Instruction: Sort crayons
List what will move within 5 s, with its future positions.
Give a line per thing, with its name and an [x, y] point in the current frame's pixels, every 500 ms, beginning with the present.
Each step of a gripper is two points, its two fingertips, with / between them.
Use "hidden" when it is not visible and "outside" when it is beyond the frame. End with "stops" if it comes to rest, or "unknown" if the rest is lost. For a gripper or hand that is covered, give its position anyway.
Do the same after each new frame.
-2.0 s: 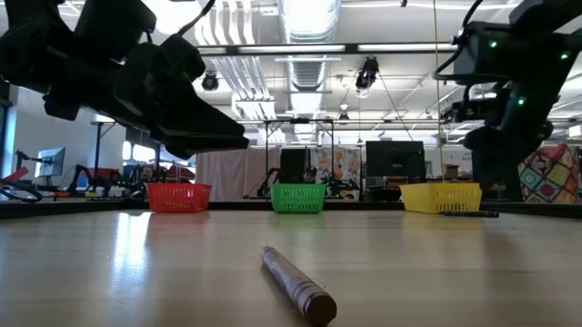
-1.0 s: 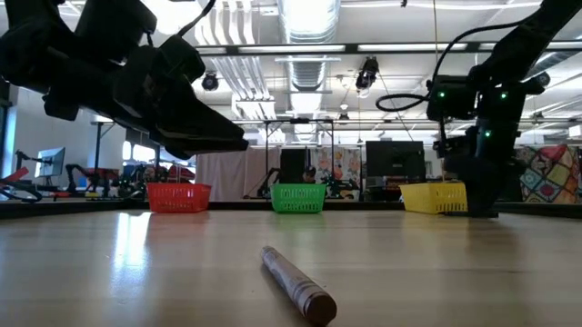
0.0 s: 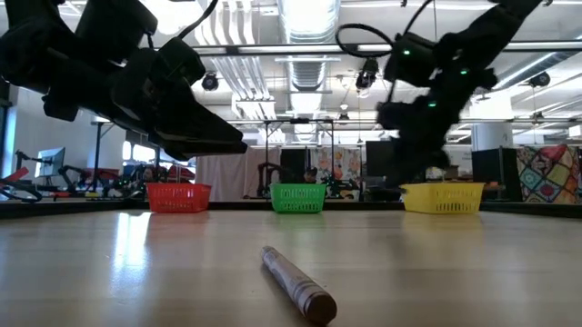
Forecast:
black crayon: [386, 189] [295, 164] hidden hidden hidden hidden hidden hidden hidden hidden hidden
robot's left gripper: [245, 149]/[241, 140] [242, 154]/[238, 145] [236, 164]/[231, 156] [232, 162]/[226, 155] [235, 157]/[230, 151] [235, 159]/[229, 153] [234, 159]/[229, 153] [234, 159]/[229, 153] [234, 160]/[228, 154] [231, 148]/[217, 140] [311, 151]/[278, 146]
robot's right gripper: [391, 189]/[391, 189] [301, 167]/[301, 167] [294, 165]/[307, 168] [297, 95]/[309, 104] [318, 30]/[324, 40] [329, 16]/[332, 24] [333, 35]/[333, 37] [346, 55]/[351, 66] [350, 57]/[353, 68] [381, 79]/[382, 80] [433, 99]/[433, 101]

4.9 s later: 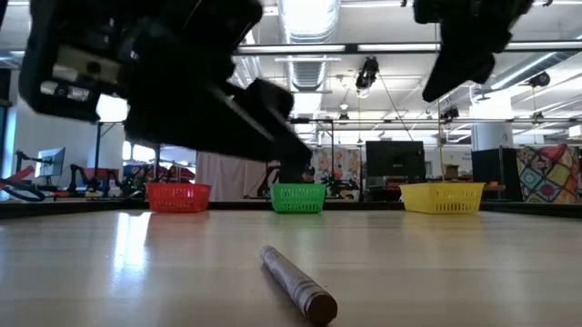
brown crayon: [297, 283] [297, 283] [300, 283] [312, 283] [299, 278] [246, 252] [211, 206] [192, 167] [175, 193] [172, 214] [172, 214]
robot's left gripper: [301, 160]/[271, 157] [301, 171]/[251, 174] [322, 302]/[259, 314] [304, 314]/[246, 323] outside outside [222, 202]/[222, 202] [197, 158]/[197, 158] [176, 157]/[188, 155] [208, 131]/[215, 125] [206, 80]/[209, 72]
robot's right gripper: [424, 98]/[424, 100] [445, 71]/[444, 73] outside outside [425, 40]/[425, 43] [461, 111]/[460, 117] [469, 162]/[467, 167] [442, 216]/[441, 218] [423, 222]/[423, 223] [429, 241]/[429, 241] [425, 163]/[424, 166]

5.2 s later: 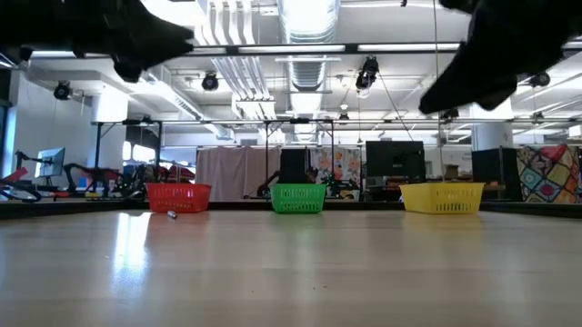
brown crayon: [172, 214] [172, 214] [172, 214] [172, 214] [172, 214] [172, 214] [172, 214] [172, 214] [177, 214] [188, 213] [209, 213]
robot's left gripper: [195, 51]/[196, 40] [165, 27]/[164, 15] [168, 48]/[167, 38] [162, 34]/[161, 23] [150, 47]/[147, 38] [153, 90]/[153, 87] [156, 147]/[154, 147] [168, 183]/[165, 189] [174, 210]/[168, 214] [177, 217]/[169, 219] [203, 200]/[195, 202]
robot's right gripper: [423, 113]/[422, 118] [438, 40]/[438, 43] [427, 15]/[425, 21] [409, 46]/[408, 51] [431, 17]/[429, 23] outside [426, 49]/[424, 55] [448, 110]/[449, 113] [456, 104]/[456, 109] [483, 128]/[482, 131] [486, 131]/[485, 134]

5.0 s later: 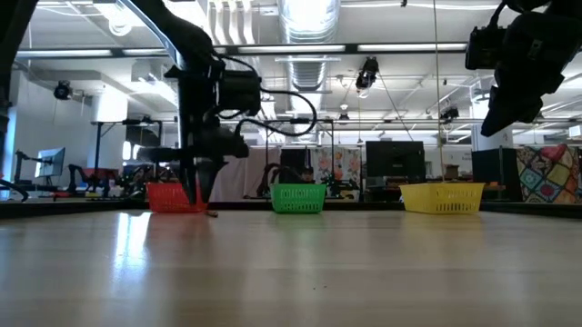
brown crayon: [209, 213] [236, 213] [254, 213] [271, 213] [276, 213] [276, 213] [276, 199] [275, 180] [275, 169] hidden hidden
robot's left gripper: [203, 200]/[195, 202] [216, 214]/[207, 217] [245, 191]/[242, 192] [263, 202]/[257, 206] [272, 197]/[260, 204] [275, 215]/[262, 218] [278, 217]/[274, 218] [277, 208]/[277, 208] [260, 151]/[260, 151] [216, 147]/[216, 147] [194, 156]/[196, 157]
robot's right gripper: [486, 131]/[485, 134] [486, 131]/[485, 134] [489, 139]/[489, 142] [500, 162]/[499, 164] [495, 159]/[495, 161] [494, 158]/[493, 161] [496, 162]/[495, 164] [479, 151]/[479, 154] [476, 176]/[475, 180] [473, 174]/[472, 179] [472, 173]/[471, 178]

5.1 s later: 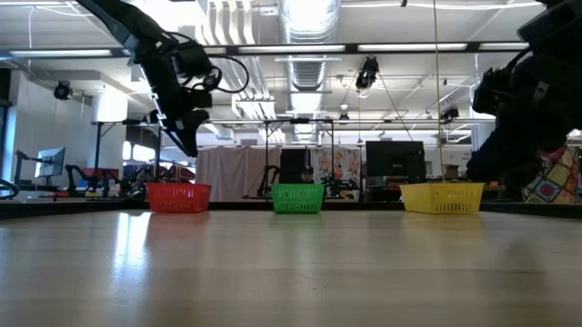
robot's left gripper: [191, 156]/[194, 157] [211, 117]/[213, 113] [201, 3]/outside outside [177, 68]/[175, 64] [164, 21]/[163, 17] [157, 63]/[155, 60] [151, 61]/[149, 58] [151, 66]/[150, 63] [154, 80]/[152, 77] [155, 84]/[154, 82]
robot's right gripper: [471, 171]/[470, 175] [442, 142]/[441, 147] [383, 109]/[381, 111] [377, 39]/[374, 49] [395, 83]/[395, 85] [432, 19]/[431, 26] [449, 50]/[448, 50] [461, 47]/[461, 47] [461, 77]/[461, 77] stops

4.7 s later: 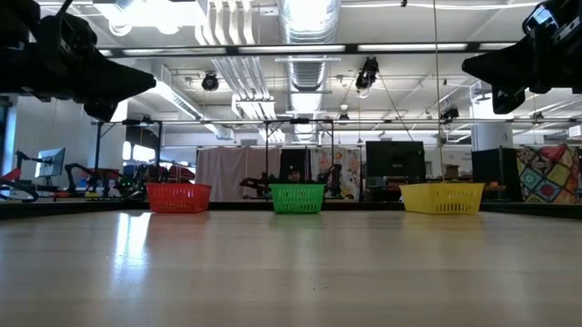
robot's left gripper: [154, 83]/[153, 80] [156, 86]/[154, 83] [156, 88]/[155, 86] [158, 84]/[157, 82] [151, 52]/[150, 49] [136, 36]/[132, 32] [138, 42]/[134, 39] stops

